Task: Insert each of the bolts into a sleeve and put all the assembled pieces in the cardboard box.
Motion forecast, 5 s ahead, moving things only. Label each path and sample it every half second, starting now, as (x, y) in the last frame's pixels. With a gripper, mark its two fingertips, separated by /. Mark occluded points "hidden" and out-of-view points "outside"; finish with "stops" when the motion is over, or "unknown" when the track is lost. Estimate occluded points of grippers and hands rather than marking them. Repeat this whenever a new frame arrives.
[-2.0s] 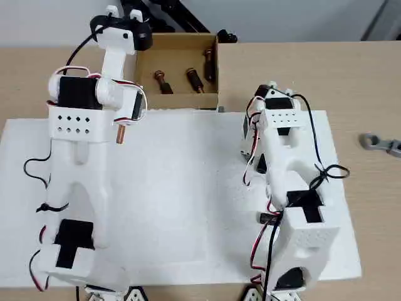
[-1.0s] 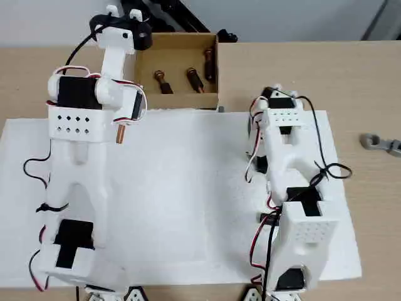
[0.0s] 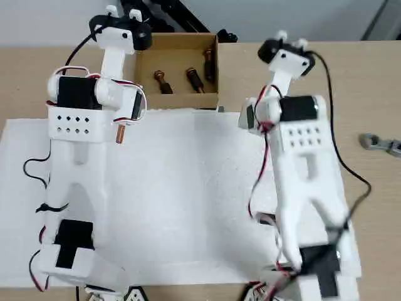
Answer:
copper bolt: (123, 123) (122, 117) (151, 97) (193, 82) (216, 75) (223, 73) (218, 74) (204, 76) (191, 78) (217, 92) (224, 95)
black sleeve: hidden (275, 119) (249, 134) (230, 137) (223, 136) stops
left gripper: (119, 113)/(128, 114) (118, 106)/(128, 107) (147, 81)/(158, 83) (189, 65)/(203, 69) (213, 59)/(228, 62) (219, 58)/(235, 62) (213, 61)/(229, 65) (199, 64)/(216, 66) (184, 66)/(202, 68) (212, 81)/(228, 84) (220, 83)/(236, 86)
right gripper: (260, 134)/(274, 132) (263, 120)/(281, 121) (239, 133)/(257, 130) (219, 137)/(238, 131) (213, 137)/(232, 130) stops

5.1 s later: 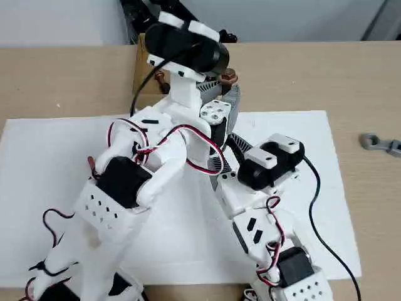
copper bolt: (225, 95) (218, 97) (214, 99) (220, 104) (225, 107) (222, 108) (225, 122) (222, 136) (215, 117) (210, 93) (204, 69)
black sleeve: (222, 138) (222, 138) (222, 138) hidden hidden (221, 140) hidden hidden (215, 119) (210, 95) (204, 70)
left gripper: (221, 83)/(236, 85) (213, 85)/(229, 87) (208, 88)/(225, 90) (215, 93)/(232, 95) (220, 96)/(236, 99) (217, 97)/(232, 100) (220, 112)/(234, 116) (218, 118)/(249, 129) (145, 83)/(167, 84) (115, 104)/(139, 104) (84, 124)/(112, 124)
right gripper: (212, 137)/(231, 132) (212, 137)/(231, 132) (212, 137)/(231, 132) (212, 138)/(231, 133) (212, 138)/(230, 133) (211, 138)/(230, 134) (214, 137)/(234, 132) (212, 138)/(231, 134) (205, 117)/(223, 115) (201, 94)/(217, 92) (196, 72)/(212, 69)

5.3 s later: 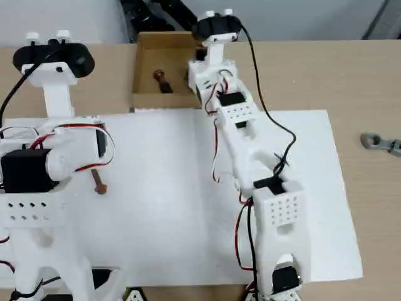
copper bolt: (201, 55) (195, 64) (190, 73) (184, 82) stops
black sleeve: (201, 56) (195, 65) (189, 73) (184, 82) stops
left gripper: (66, 137)/(96, 135) (70, 150)/(96, 149) (75, 163)/(96, 162) (79, 176)/(96, 176) (81, 176)/(101, 173) (83, 176)/(105, 172) (86, 185)/(108, 180) (86, 182)/(107, 176) (88, 179)/(103, 175) (89, 176)/(102, 174) (90, 154)/(101, 153)
right gripper: (194, 59)/(208, 56) (202, 68)/(218, 64) (209, 76)/(227, 73) (217, 85)/(237, 81) (228, 89)/(249, 86) (234, 92)/(256, 89) stops

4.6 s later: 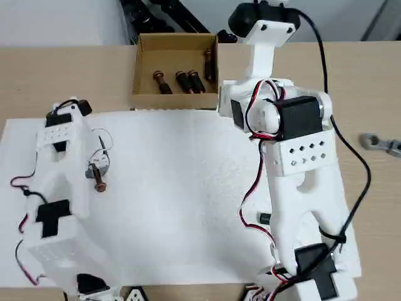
copper bolt: (96, 174) hidden hidden hidden hidden (136, 179) (136, 179) (136, 180) (134, 181) (129, 171) (124, 145)
left gripper: (90, 176)/(102, 174) (90, 149)/(101, 148) (95, 140)/(103, 138) (105, 157)/(111, 152) (116, 174)/(119, 166) (120, 177)/(128, 173) (116, 172)/(135, 173) (118, 182)/(137, 176) (120, 181)/(135, 177) (119, 169)/(130, 166) (117, 140)/(127, 138)
right gripper: (234, 94)/(256, 91) (234, 94)/(256, 91) (236, 95)/(257, 93) (239, 98)/(261, 97) (242, 102)/(265, 101) (244, 103)/(267, 103) (244, 103)/(267, 103) (244, 103)/(267, 103) (244, 103)/(267, 103) (245, 107)/(268, 107) (251, 133)/(274, 134)

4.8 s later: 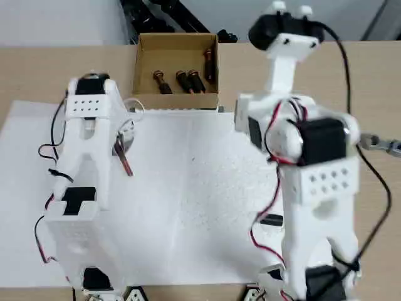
copper bolt: (123, 157) (125, 127) (99, 107) (88, 134) (88, 144) (89, 147) (89, 147) (90, 150) (92, 153) stops
left gripper: (115, 154)/(125, 151) (119, 119)/(129, 118) (93, 96)/(107, 95) (78, 125)/(95, 125) (78, 136)/(95, 137) (78, 140)/(95, 140) (78, 140)/(95, 140) (80, 142)/(97, 143) (83, 146)/(99, 147) stops
right gripper: (247, 112)/(271, 112) (255, 166)/(278, 168) (257, 189)/(280, 194) (266, 199)/(285, 190) (268, 213)/(284, 197) (268, 228)/(280, 208) (269, 228)/(281, 208) (272, 230)/(282, 210) (276, 232)/(284, 210) (274, 230)/(280, 210) (272, 228)/(276, 212)

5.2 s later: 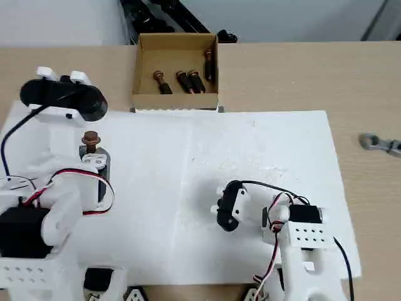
copper bolt: (92, 154) (92, 154) (92, 154) (92, 154) (92, 154) (92, 154) (91, 140) (117, 109) (170, 91) (188, 95) (190, 104)
black sleeve: hidden hidden hidden (304, 123) (320, 122) (271, 134) (208, 144) (202, 137) (199, 134) (193, 141) (193, 141)
left gripper: (83, 147)/(99, 147) (83, 147)/(99, 147) (83, 147)/(99, 147) (83, 147)/(99, 147) (83, 147)/(99, 147) (83, 147)/(99, 147) (82, 131)/(98, 131) (108, 98)/(126, 95) (162, 84)/(182, 78) (181, 88)/(199, 83) (184, 97)/(201, 95)
right gripper: (271, 226)/(274, 213) (275, 215)/(281, 203) (278, 203)/(287, 193) (293, 153)/(307, 143) (312, 124)/(330, 121) (261, 135)/(280, 133) (198, 146)/(217, 140) (192, 138)/(211, 130) (188, 135)/(207, 127) (184, 141)/(201, 132) (184, 142)/(202, 132)

